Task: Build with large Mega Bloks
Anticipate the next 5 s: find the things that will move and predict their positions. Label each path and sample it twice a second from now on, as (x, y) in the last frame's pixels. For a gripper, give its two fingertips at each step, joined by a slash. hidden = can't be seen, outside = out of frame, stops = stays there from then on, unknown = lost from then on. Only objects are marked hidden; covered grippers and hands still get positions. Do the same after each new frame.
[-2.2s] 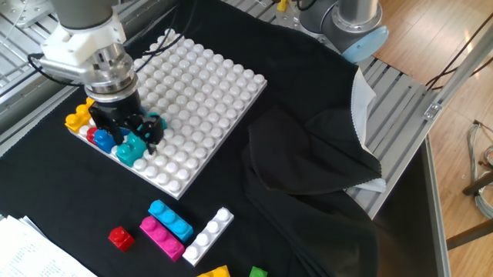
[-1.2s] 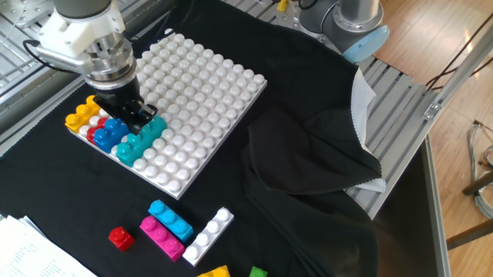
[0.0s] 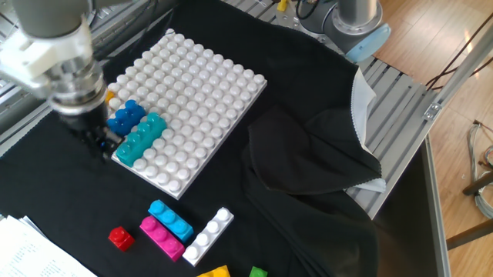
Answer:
gripper: (109, 163)/(95, 156) (103, 182)/(88, 173) (104, 184)/(91, 176) (108, 197)/(90, 187) (108, 213)/(86, 201) (112, 221)/(91, 209) (116, 225)/(96, 212) (122, 230)/(102, 215) (120, 245)/(100, 226) (121, 254)/(103, 235) (125, 254)/(115, 243)

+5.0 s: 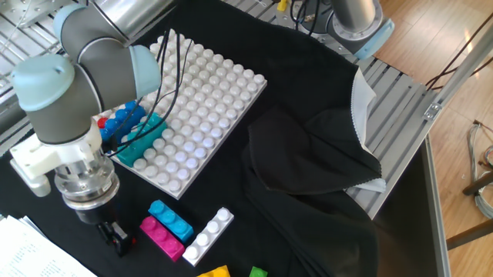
small red block: (123, 239) (126, 236) (123, 209) (131, 195) (141, 178) (149, 165) (144, 159) (139, 159) (137, 165) (139, 168) (140, 170)
gripper: (126, 255)/(113, 242) (124, 246)/(117, 238) (123, 222)/(115, 214) (137, 198)/(128, 190) (151, 180)/(142, 173) (152, 174)/(143, 167) (146, 167)/(137, 161) (141, 170)/(132, 163) (137, 176)/(128, 169) (140, 180)/(131, 172) (141, 181)/(132, 174)

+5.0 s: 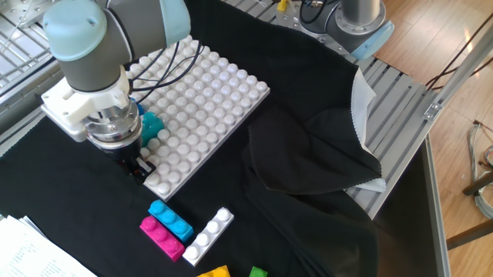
gripper: (141, 181)/(132, 174) (139, 181)/(130, 175) (141, 184)/(125, 173) (142, 187)/(118, 171) (145, 190)/(113, 172) (144, 191)/(112, 174) (136, 186)/(109, 173) (131, 177)/(110, 167) (125, 165)/(124, 165) (130, 164)/(129, 164) (131, 161)/(130, 160)

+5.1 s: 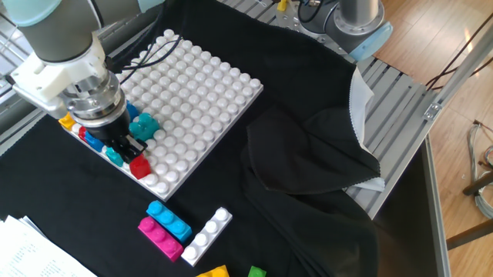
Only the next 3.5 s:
gripper: (130, 160)/(130, 159) (131, 152)/(130, 151) (139, 154)/(138, 154) (138, 159)/(138, 159) (133, 165)/(132, 165) (130, 166)/(130, 165) (113, 143)/(113, 142) (114, 130)/(114, 129)

